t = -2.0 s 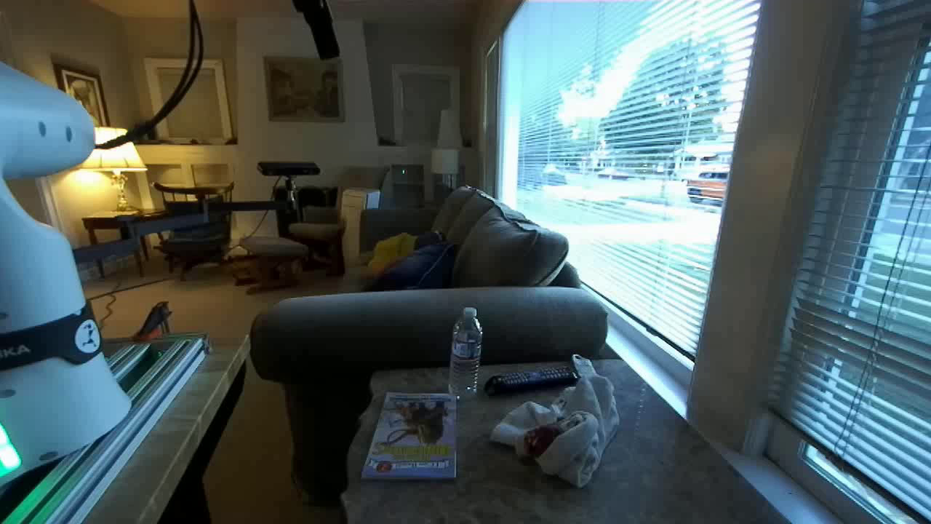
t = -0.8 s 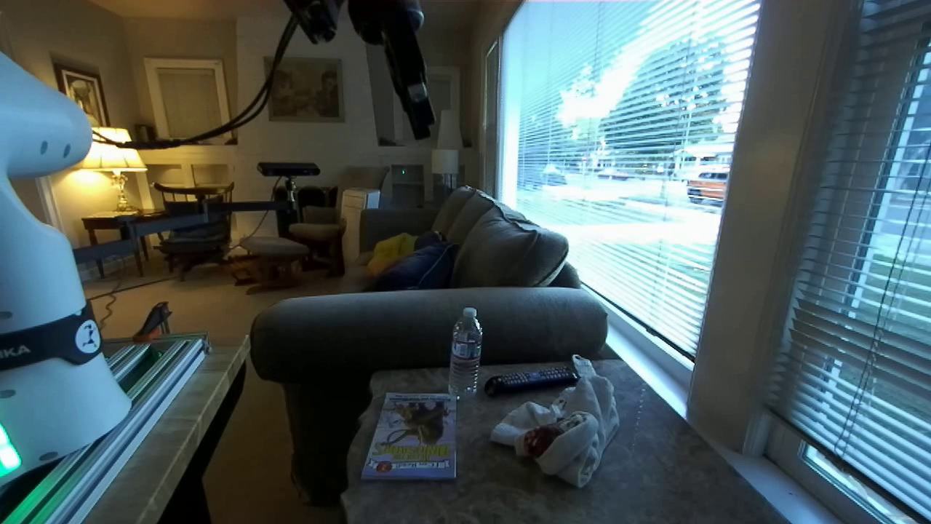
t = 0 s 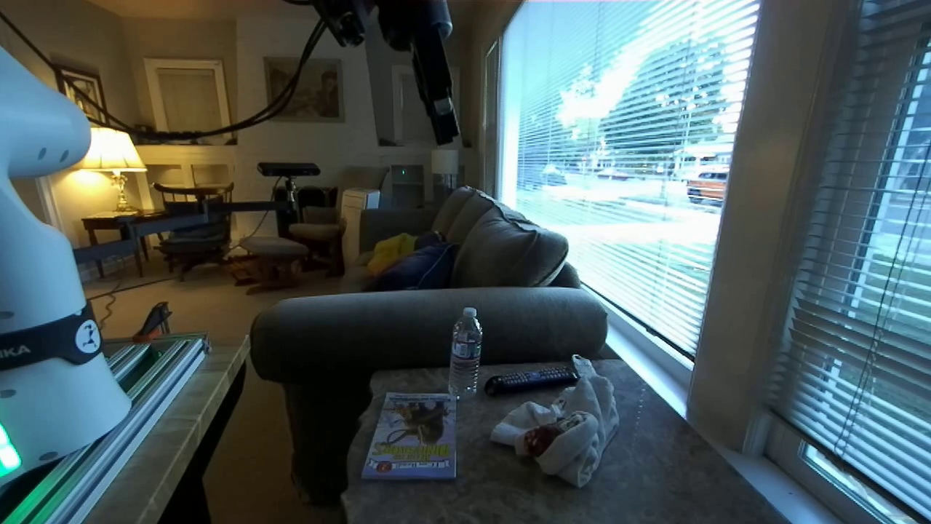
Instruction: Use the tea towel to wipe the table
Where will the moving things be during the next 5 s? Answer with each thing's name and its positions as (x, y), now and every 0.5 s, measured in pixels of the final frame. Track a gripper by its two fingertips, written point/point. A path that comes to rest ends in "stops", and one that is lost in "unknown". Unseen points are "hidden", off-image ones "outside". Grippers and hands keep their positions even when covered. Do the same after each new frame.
gripper: (453, 136)/(449, 143) (492, 192)/(490, 187) (555, 241)/(549, 227) (575, 253)/(570, 238) (574, 285)/(566, 271) (579, 325)/(563, 309) (590, 369)/(570, 346) (602, 386)/(578, 362) (600, 400)/(576, 376) (588, 430)/(562, 404) (585, 443)/(557, 416)

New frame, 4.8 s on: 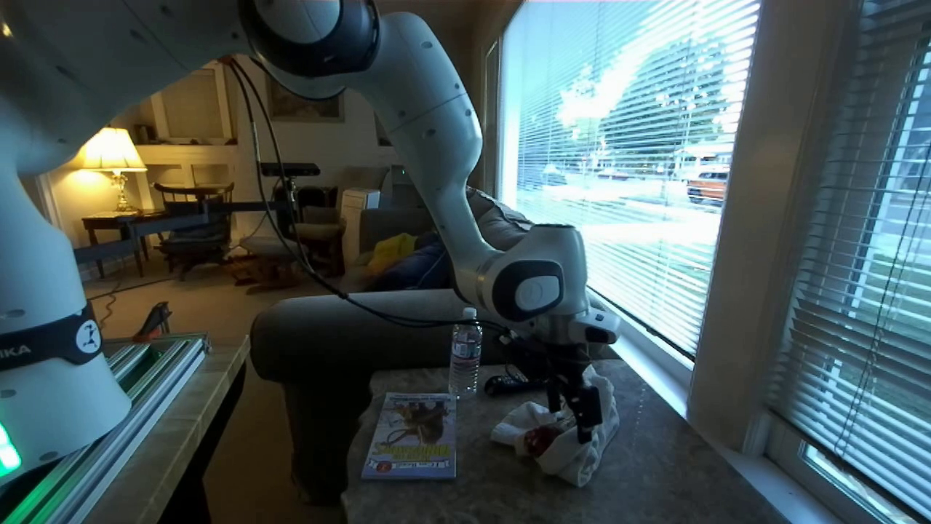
white tea towel with red print: (564, 429) (564, 429) (566, 428) (568, 429) (581, 417) (597, 386) (589, 392) (578, 404) (547, 444) (537, 465) (535, 472)
gripper: (584, 439)/(556, 412) (583, 445)/(563, 426) (580, 438)/(575, 433) (585, 435)/(582, 432) (605, 404)/(602, 402) (620, 363)/(617, 360) (639, 339)/(636, 336) (604, 359)/(601, 357) (557, 401)/(553, 398) (524, 434)/(520, 432) (538, 452)/(535, 450)

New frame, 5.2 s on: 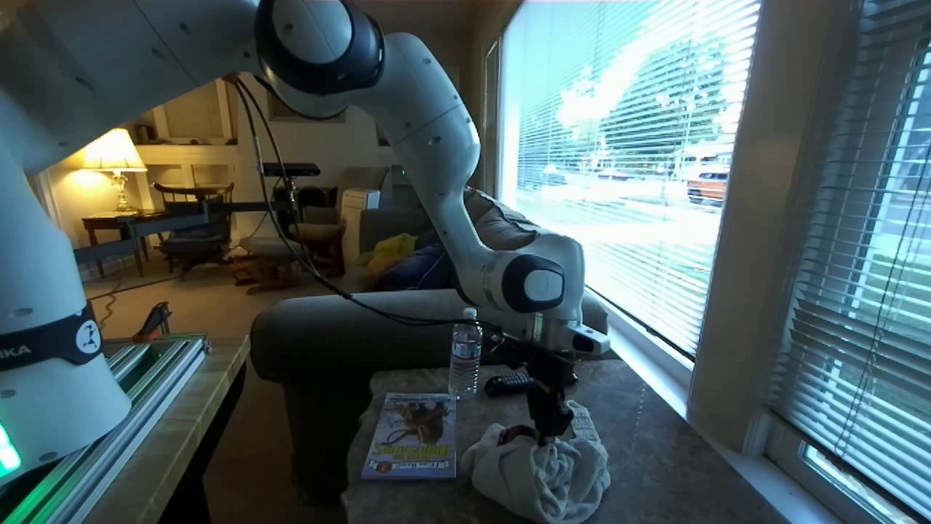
white tea towel with red print: (538, 470) (571, 447) (598, 426) (618, 412) (633, 408) (604, 429) (575, 450) (559, 467) (545, 479) (548, 473) (559, 456)
gripper: (546, 454)/(543, 451) (574, 431)/(572, 429) (600, 401)/(599, 399) (629, 374)/(627, 371) (651, 369)/(648, 366) (626, 390)/(623, 387) (588, 410)/(584, 408) (553, 431)/(550, 430) (538, 455)/(535, 453) (537, 451)/(535, 449) (547, 431)/(546, 429)

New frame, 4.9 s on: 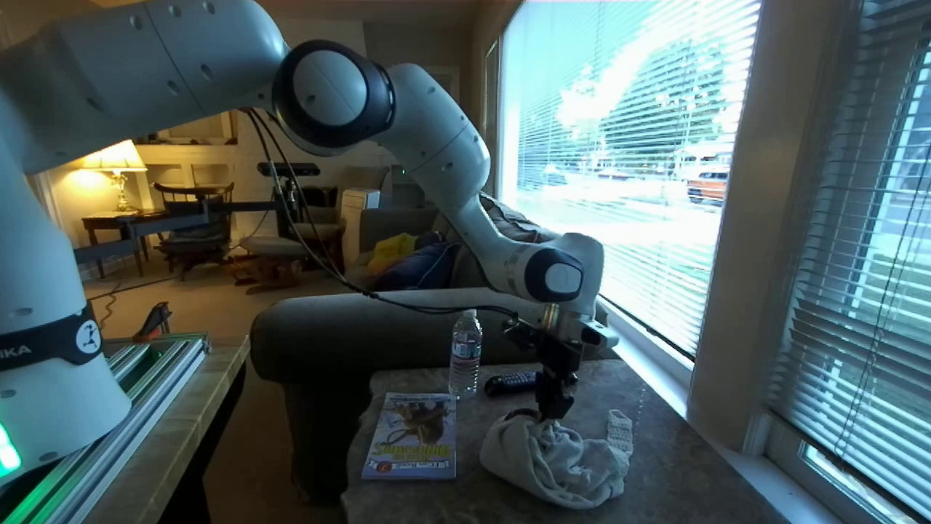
white tea towel with red print: (556, 458) (577, 437) (591, 422) (608, 411) (604, 413) (581, 429) (553, 458) (544, 473) (541, 472) (557, 457) (583, 432)
gripper: (545, 435)/(544, 432) (564, 407)/(563, 404) (588, 378)/(587, 376) (618, 352)/(616, 350) (618, 351)/(615, 348) (585, 376)/(581, 374) (554, 419)/(550, 417) (532, 445)/(529, 444) (531, 443)/(529, 441) (553, 420)/(551, 417) (584, 381)/(582, 378)

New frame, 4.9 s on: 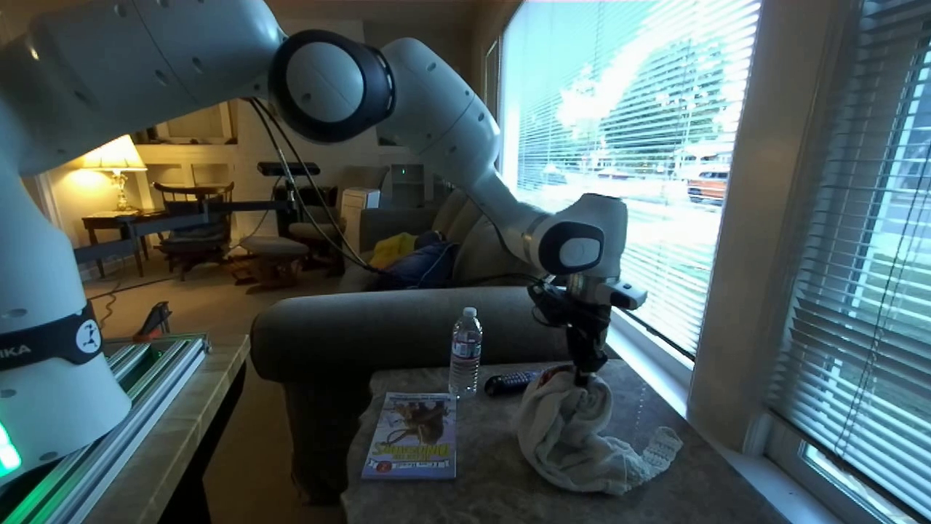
white tea towel with red print: (582, 434) (592, 420) (603, 405) (597, 403) (561, 430) (539, 458) (535, 469) (553, 452) (566, 441) stops
gripper: (580, 387)/(578, 384) (615, 351)/(613, 349) (634, 316)/(631, 313) (606, 321)/(602, 319) (558, 368)/(554, 366) (525, 410)/(522, 408) (532, 427)/(529, 425) (551, 408)/(549, 405) (571, 392)/(568, 388) (589, 393)/(576, 375) (606, 381)/(586, 358)

